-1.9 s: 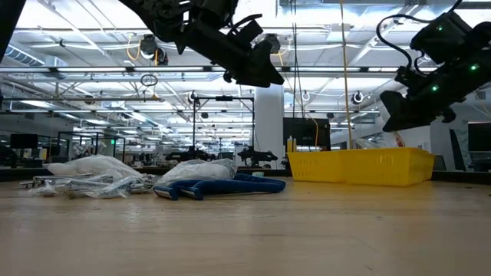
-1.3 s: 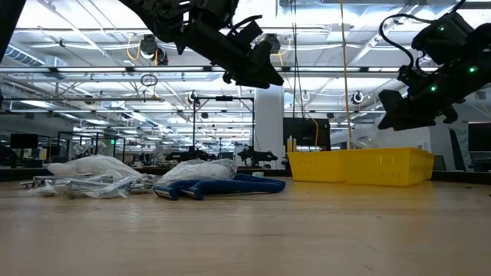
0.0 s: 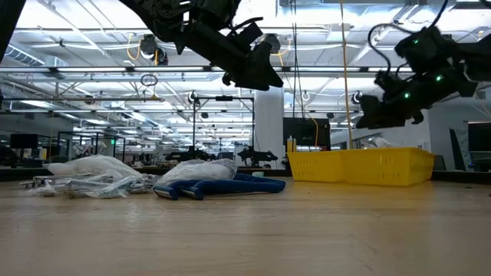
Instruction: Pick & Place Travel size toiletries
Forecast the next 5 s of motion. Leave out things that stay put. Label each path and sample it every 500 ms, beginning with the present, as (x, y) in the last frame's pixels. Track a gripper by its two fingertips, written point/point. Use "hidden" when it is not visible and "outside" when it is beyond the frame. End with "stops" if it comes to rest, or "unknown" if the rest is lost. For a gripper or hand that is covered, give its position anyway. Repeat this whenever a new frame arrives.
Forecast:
white toothbrush with green bristles: (232, 177) (232, 177) (232, 177) (232, 177) (232, 177) (240, 144) (274, 76) (299, 61) (306, 66) stops
robot's left gripper: (271, 88)/(283, 85) (259, 110)/(268, 110) (227, 142)/(236, 143) (220, 183)/(232, 187) (220, 190)/(225, 191) (227, 149)/(227, 149) (280, 70)/(281, 69) (306, 70)/(306, 69) stops
robot's right gripper: (357, 125)/(366, 126) (343, 73)/(343, 80) (343, 72)/(343, 78) (343, 73)/(343, 79) (343, 75)/(343, 82) (343, 77)/(343, 83) (343, 78)/(343, 85) (327, 68)/(328, 75) (304, 57)/(304, 67) (301, 57)/(300, 63) (300, 59)/(300, 60)

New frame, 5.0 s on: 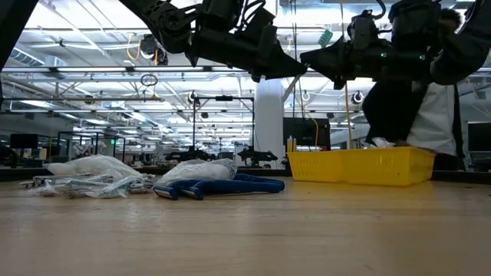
white toothbrush with green bristles: (306, 65) (307, 67) (313, 73) (342, 96) (386, 123) hidden hidden hidden hidden hidden hidden
robot's left gripper: (306, 70)/(307, 70) (306, 71)/(307, 70) (302, 65)/(307, 63) (284, 74)/(297, 75) (272, 95)/(284, 93) (272, 95)/(284, 93) (271, 97)/(283, 95) (271, 97)/(283, 95) (271, 97)/(283, 95) (273, 96)/(285, 93) (280, 102)/(291, 97)
robot's right gripper: (300, 59)/(300, 60) (300, 60)/(300, 60) (303, 65)/(303, 65) (337, 89)/(337, 89) (381, 130)/(381, 130) (386, 138)/(391, 139) (367, 111)/(381, 117) (365, 106)/(378, 114) stops

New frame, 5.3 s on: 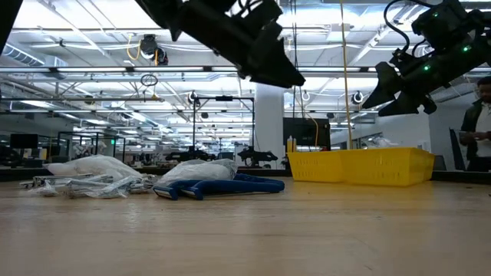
blue disposable razor: (247, 182) (247, 182) (247, 182) (247, 182) (247, 182) (246, 182) (246, 182) (245, 181) (269, 134) (293, 87) (311, 49)
robot's left gripper: (295, 84)/(304, 82) (295, 84)/(303, 81) (280, 103)/(286, 102) (246, 133)/(249, 133) (229, 154)/(232, 160) (239, 186)/(238, 190) (236, 196)/(235, 198) (249, 183)/(249, 183) (292, 109)/(292, 109) (314, 62)/(315, 62) (318, 49)/(318, 48)

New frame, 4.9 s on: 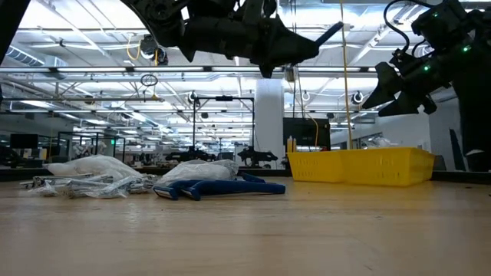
blue disposable razor: (311, 49) (311, 48) (311, 48) (312, 46) (314, 37) (315, 37) (317, 64) (319, 69) (320, 69) (330, 66) (338, 64)
robot's left gripper: (318, 49)/(318, 49) (318, 49)/(318, 48) (318, 49)/(318, 48) (318, 49)/(318, 48) (318, 50)/(318, 49) (320, 32)/(320, 31) (323, 69)/(323, 69) (325, 69)/(325, 69) (326, 66)/(326, 66) (340, 66)/(340, 66) (343, 61)/(344, 60)
robot's right gripper: (365, 107)/(379, 114) (365, 107)/(379, 114) (365, 107)/(379, 114) (365, 107)/(379, 114) (365, 107)/(379, 114) (365, 107)/(379, 114) (358, 86)/(371, 96) (348, 80)/(351, 101) (345, 58)/(341, 73) (333, 40)/(330, 53) (331, 47)/(331, 49)

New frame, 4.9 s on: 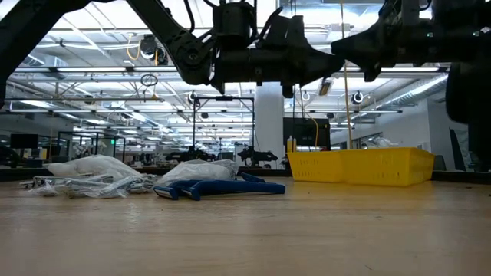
blue disposable razor: (338, 64) (339, 66) (343, 97) (371, 120) (388, 133) hidden hidden hidden hidden hidden hidden
robot's left gripper: (343, 62)/(343, 61) (342, 53)/(350, 44) (318, 43)/(338, 27) (263, 76)/(280, 65) (248, 107)/(267, 99) (247, 109)/(265, 102) (247, 118)/(262, 109) (255, 122)/(251, 122) (245, 168)/(241, 185) (228, 177)/(243, 183) (248, 165)/(272, 154)
robot's right gripper: (331, 46)/(331, 49) (331, 64)/(331, 65) (335, 86)/(335, 86) (361, 102)/(361, 103) (365, 125)/(369, 128) (348, 93)/(357, 105) (348, 57)/(344, 76) (345, 63)/(341, 81) (342, 56)/(338, 74) stops

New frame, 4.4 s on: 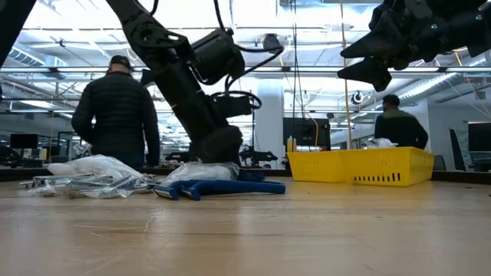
blue disposable razor: (236, 184) (237, 184) (238, 183) (240, 183) (244, 163) (258, 101) (274, 46) (271, 39) (268, 32) (296, 46) (325, 60)
robot's left gripper: (233, 175)/(244, 184) (243, 173)/(268, 160) (248, 170)/(279, 168) (227, 193)/(249, 196) (240, 192)/(241, 192) (265, 89)/(265, 89) (276, 22)/(276, 22) (276, 19)/(276, 19) (278, 12)/(278, 12) (279, 11)/(280, 7) (261, 6)/outside
robot's right gripper: (342, 55)/(338, 74) (342, 55)/(338, 74) (341, 52)/(337, 71) (341, 52)/(337, 71) (341, 52)/(337, 72) (342, 54)/(338, 73) (337, 55)/(331, 76) (286, 24)/(281, 45) (256, 20)/(255, 35) (256, 30)/(256, 31) (278, 53)/(278, 54)

